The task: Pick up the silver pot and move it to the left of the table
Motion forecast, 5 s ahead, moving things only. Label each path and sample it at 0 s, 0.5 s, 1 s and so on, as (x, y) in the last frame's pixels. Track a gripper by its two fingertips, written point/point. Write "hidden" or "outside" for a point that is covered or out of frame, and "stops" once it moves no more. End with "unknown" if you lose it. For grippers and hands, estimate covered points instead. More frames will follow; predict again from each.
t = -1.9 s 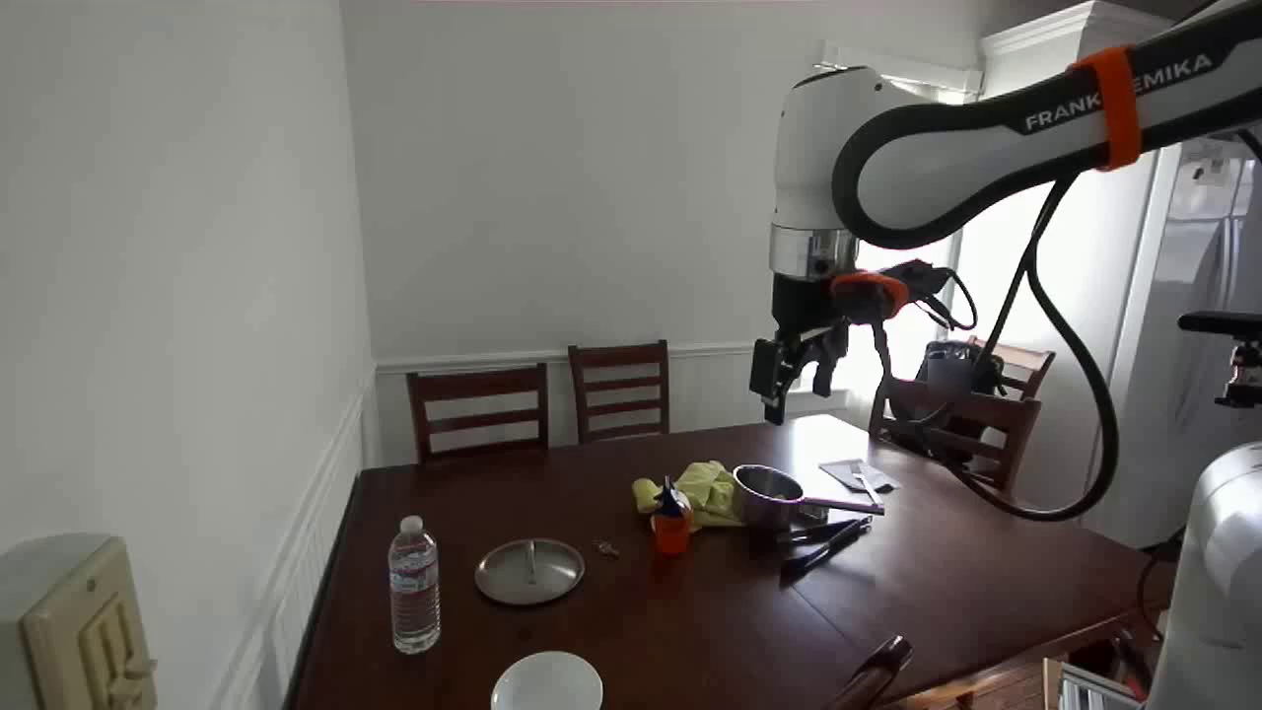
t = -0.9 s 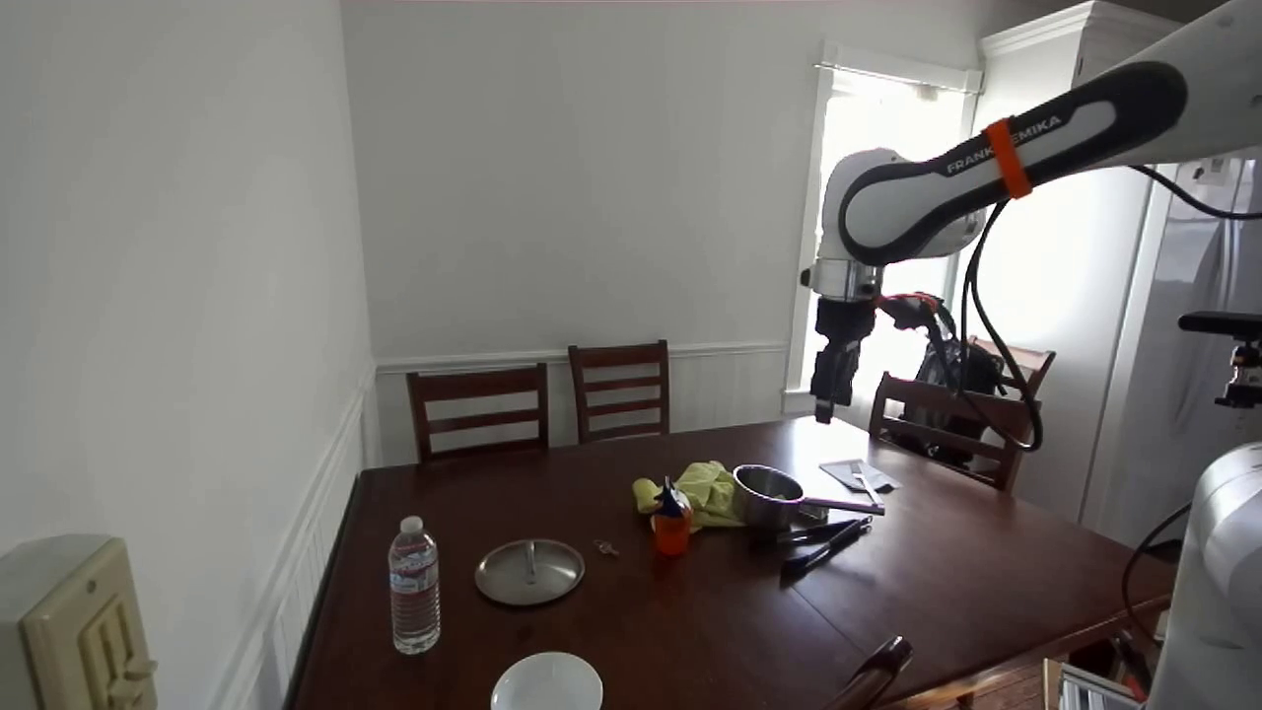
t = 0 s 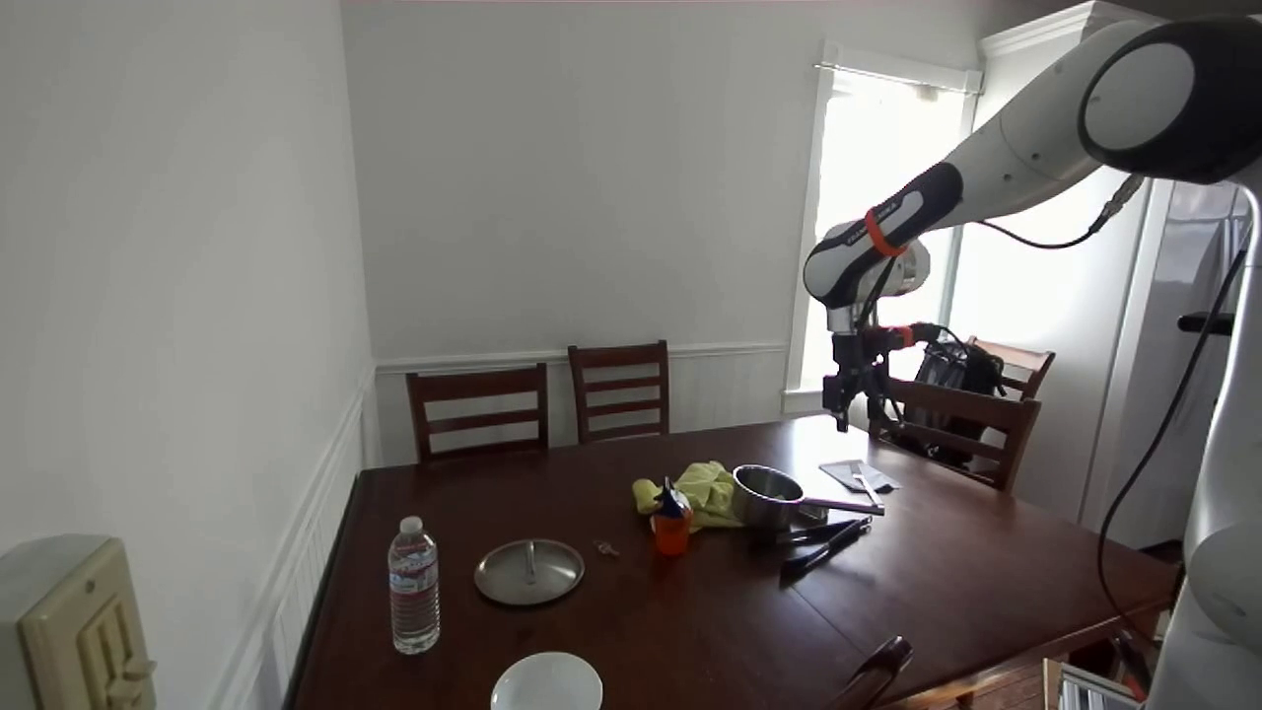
gripper: (873, 417)/(843, 430) (884, 410)/(873, 431) (856, 457)/(856, 473) (850, 459)/(850, 476) (827, 483)/(824, 504) (822, 491)/(825, 513) (820, 504)/(821, 517) (815, 501)/(815, 507) (812, 488)/(812, 496) (811, 472)/(811, 481) (802, 465)/(803, 474)

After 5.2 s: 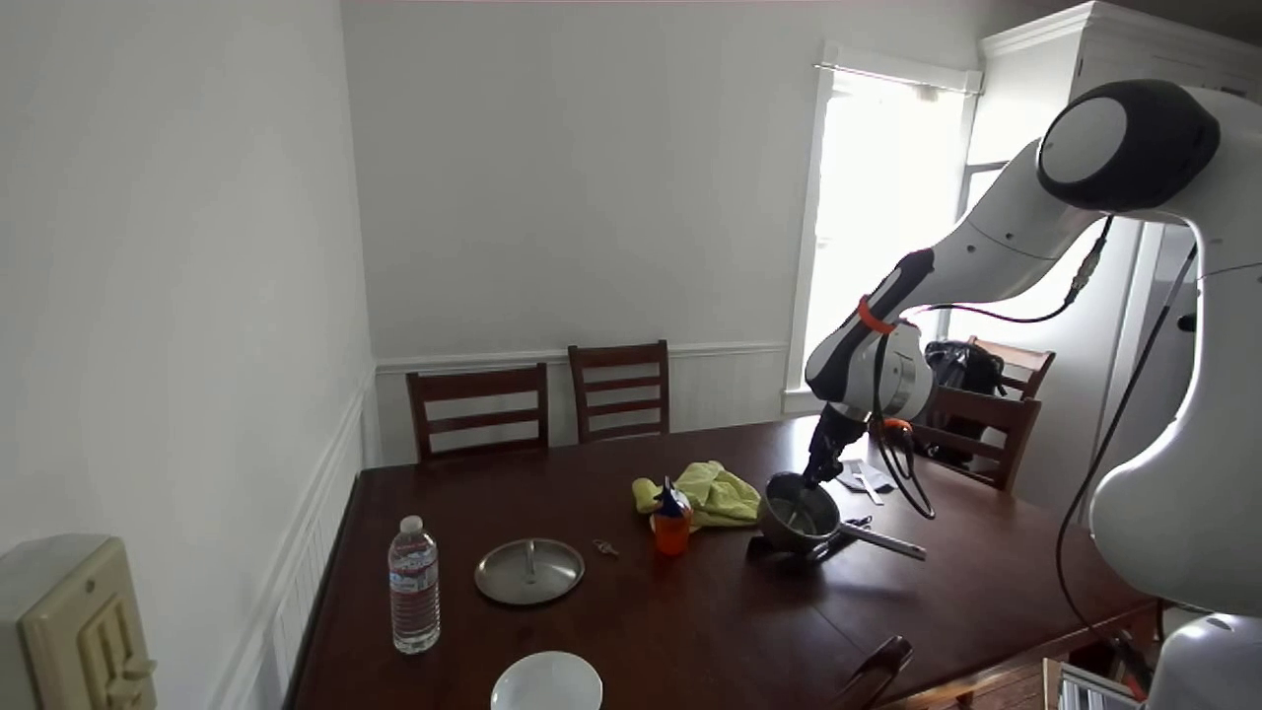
silver pot: (807, 517) (807, 517) (807, 517) (807, 517) (808, 517) (816, 507) (827, 493) (833, 485) (818, 495) (772, 504) (723, 507)
gripper: (806, 478)/(808, 487) (836, 480)/(840, 502) (860, 474)/(850, 495) (827, 485)/(810, 503) (821, 507)/(811, 516) (817, 509)/(815, 511) (821, 489)/(820, 490) (822, 474)/(822, 474) (819, 488)/(819, 489) (760, 497)/(760, 498) (720, 499)/(720, 500)

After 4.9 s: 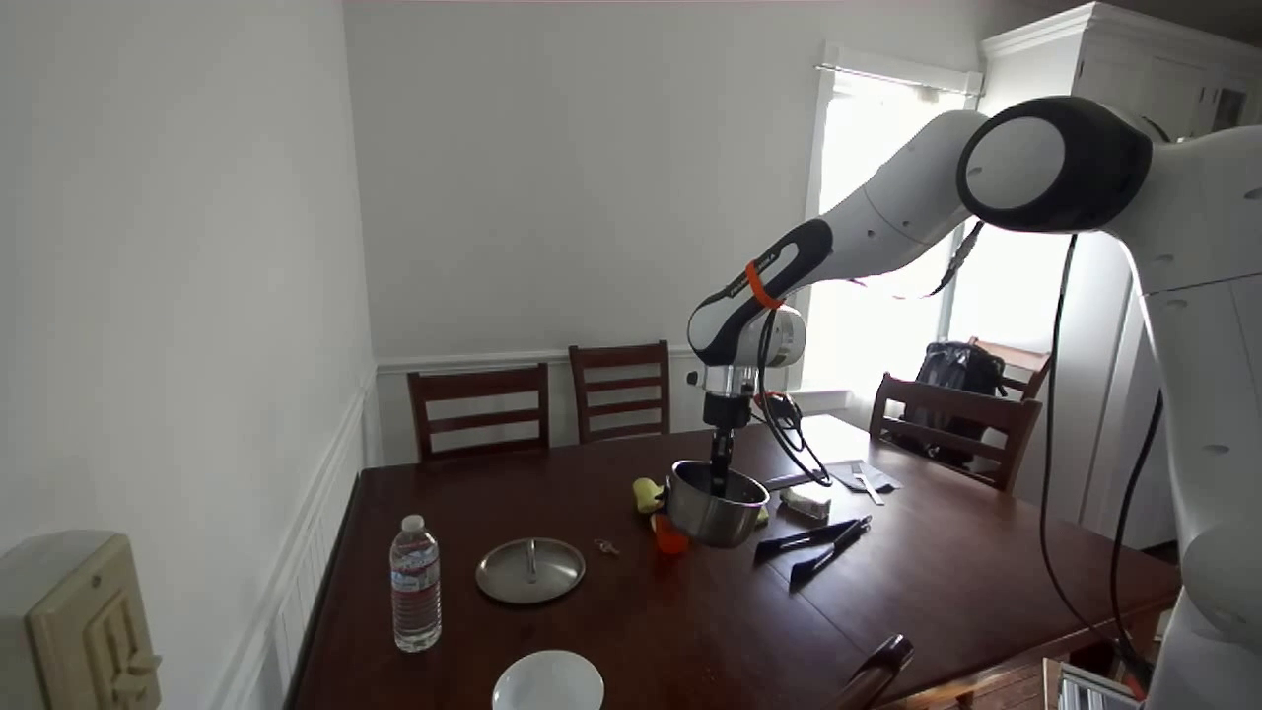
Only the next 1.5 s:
silver pot: (722, 503) (725, 518) (673, 546) (617, 576)
gripper: (717, 496)/(717, 497) (725, 510)/(724, 511) (664, 549)/(663, 550) (635, 562)/(633, 563)

